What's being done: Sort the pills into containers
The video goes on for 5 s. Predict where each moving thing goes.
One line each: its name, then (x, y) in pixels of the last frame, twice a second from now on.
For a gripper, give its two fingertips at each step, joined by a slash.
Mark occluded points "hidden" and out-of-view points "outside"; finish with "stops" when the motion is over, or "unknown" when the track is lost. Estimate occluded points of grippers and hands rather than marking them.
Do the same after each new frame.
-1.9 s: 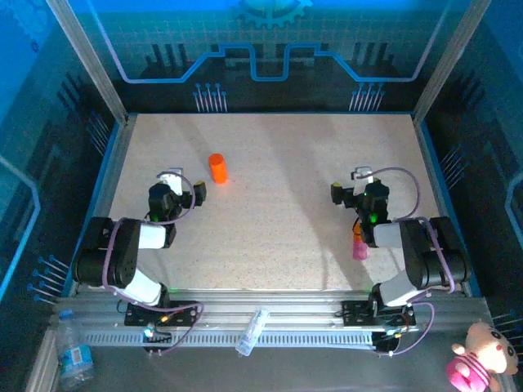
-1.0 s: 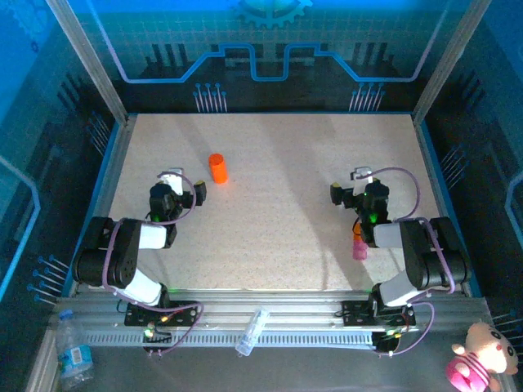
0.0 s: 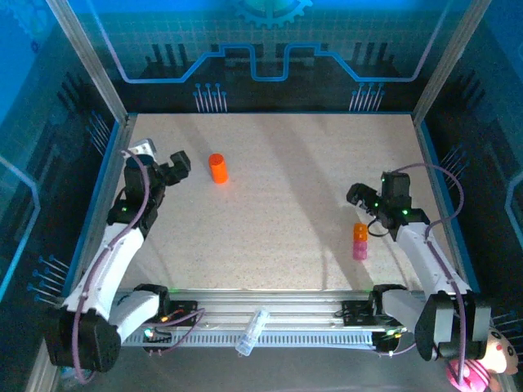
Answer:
orange and pink pill organizer: (360, 241) (360, 241) (333, 239) (317, 239) (316, 240) (314, 241) (311, 243) (307, 235) (298, 223) (287, 213) (284, 212)
robot's left gripper: (150, 164)/(179, 154) (181, 181)/(210, 175) (187, 185)/(215, 180) (194, 187)/(222, 183) (200, 187)/(227, 184) (202, 187)/(229, 184) (205, 187)/(232, 184) (206, 188)/(233, 185) (220, 185)/(241, 178) (242, 194)/(262, 188) (252, 194)/(272, 188)
robot's right gripper: (358, 190)/(381, 205) (346, 224)/(369, 239) (307, 219)/(330, 229) (300, 220)/(328, 220) (304, 237)/(329, 235) (297, 238)/(319, 236) (303, 245)/(320, 242) (306, 242)/(315, 240) (290, 222)/(299, 219) (283, 219)/(291, 216) (279, 215)/(287, 212)

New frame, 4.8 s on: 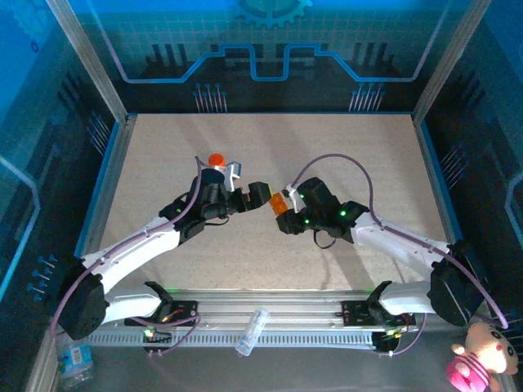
orange and pink pill organizer: (285, 212) (283, 212) (281, 211) (277, 209) (274, 207) (273, 208) (273, 208) (274, 211) (275, 218) (270, 223) (262, 227)
robot's left gripper: (251, 195)/(271, 190) (254, 191)/(272, 184) (257, 191)/(273, 183) (259, 195)/(275, 187) (261, 194)/(276, 186) (262, 196)/(278, 188) (264, 195)/(281, 187) (267, 193)/(283, 183) (248, 188)/(266, 176) (222, 197)/(245, 186) (218, 200)/(241, 189)
robot's right gripper: (280, 217)/(288, 214) (278, 215)/(286, 213) (277, 216)/(285, 213) (274, 211)/(282, 209) (271, 211)/(279, 209) (270, 212)/(278, 210) (269, 213)/(277, 211) (268, 210)/(276, 208) (269, 216)/(277, 215) (270, 228)/(277, 224) (257, 236)/(272, 224)

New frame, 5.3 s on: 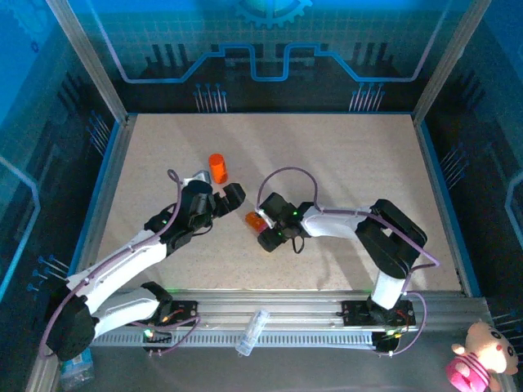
orange and pink pill organizer: (263, 227) (265, 223) (268, 219) (269, 216) (269, 216) (269, 215) (269, 215) (268, 214) stops
robot's left gripper: (216, 200)/(239, 189) (217, 200)/(240, 190) (221, 203)/(245, 194) (227, 196)/(253, 190) (231, 207)/(258, 213) (228, 211)/(252, 224) (230, 202)/(255, 214) (228, 195)/(253, 206) (229, 193)/(254, 202) (227, 193)/(253, 200) (229, 190)/(256, 196)
robot's right gripper: (266, 237)/(283, 225) (281, 228)/(299, 219) (287, 219)/(306, 213) (288, 198)/(310, 198) (284, 161)/(307, 170) (275, 145)/(296, 159) (269, 137)/(289, 152) (264, 137)/(282, 151) (269, 156)/(287, 168) (286, 192)/(305, 198) (283, 209)/(301, 212)

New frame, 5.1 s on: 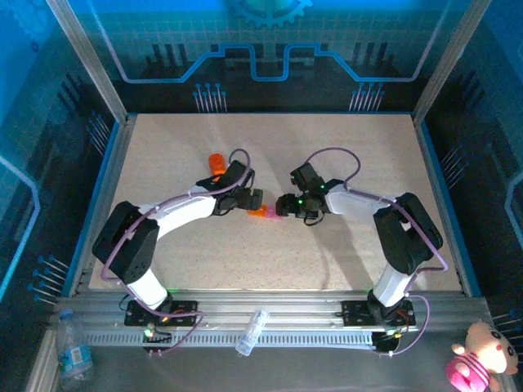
orange and pink pill organizer: (266, 212) (265, 211) (265, 210) (265, 210) (264, 210) (263, 209) (264, 209) (264, 209) (266, 209) (272, 210) (279, 211)
robot's left gripper: (228, 190)/(255, 196) (221, 194)/(249, 200) (220, 203)/(247, 209) (224, 191)/(251, 197) (224, 191)/(250, 196) (224, 186)/(252, 190) (236, 202)/(261, 205) (240, 203)/(266, 206) (249, 205)/(274, 209) (256, 208)/(281, 213) (264, 207)/(289, 213)
robot's right gripper: (281, 207)/(299, 211) (280, 209)/(297, 212) (279, 209)/(297, 212) (279, 209)/(296, 211) (279, 209)/(296, 211) (278, 206)/(297, 208) (297, 191)/(324, 195) (315, 206)/(343, 211) (312, 215)/(337, 221) (314, 215)/(340, 221) (315, 212)/(340, 218)

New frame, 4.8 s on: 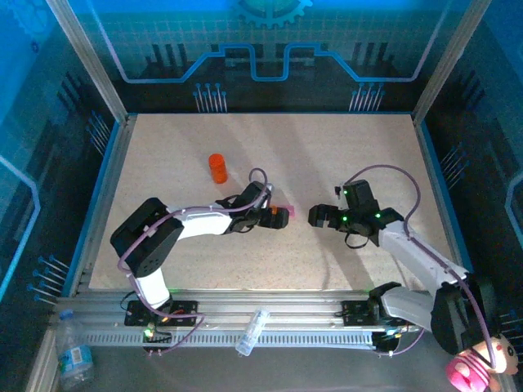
orange pill bottle: (218, 168) (218, 168) (218, 168) (218, 168) (218, 168) (218, 168) (218, 171) (244, 163) (276, 152) (292, 168) (284, 183)
robot's left gripper: (260, 210)/(285, 215) (258, 200)/(283, 205) (195, 186)/(221, 179) (163, 205)/(183, 186) (166, 214)/(185, 194) (168, 216)/(186, 196) (169, 216)/(187, 196) (179, 208)/(197, 190) (214, 181)/(238, 178) (254, 173)/(274, 193) (273, 174)/(290, 199)
robot's right gripper: (315, 213)/(340, 219) (314, 204)/(340, 209) (258, 170)/(285, 168) (222, 166)/(248, 156) (208, 168)/(231, 156) (207, 165)/(223, 157) (208, 165)/(220, 160) (224, 160)/(237, 156) (270, 144)/(283, 143) (289, 157)/(301, 157) (281, 175)/(292, 175)

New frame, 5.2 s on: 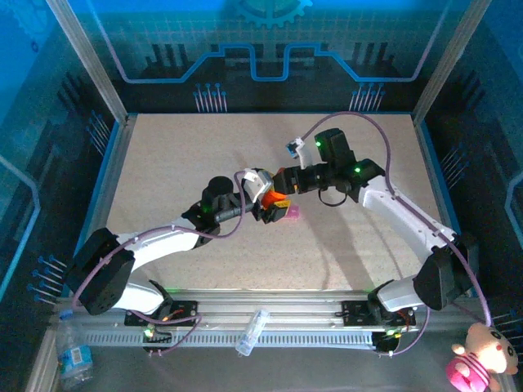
robot's left gripper: (274, 175)/(290, 199) (275, 179)/(289, 198) (275, 181)/(288, 198) (277, 185)/(289, 199) (280, 187)/(288, 198) (278, 187)/(287, 197) (275, 190)/(284, 201) (273, 193)/(282, 204) (273, 197)/(282, 207) (275, 196)/(284, 207) (278, 197)/(286, 208)
robot's right gripper: (271, 181)/(282, 180) (271, 182)/(281, 182) (270, 182)/(281, 181) (270, 182)/(280, 181) (270, 181)/(281, 181) (288, 164)/(308, 165) (283, 173)/(302, 177) (275, 175)/(288, 178) (279, 179)/(288, 181) (282, 178)/(290, 181) (283, 182)/(291, 180)

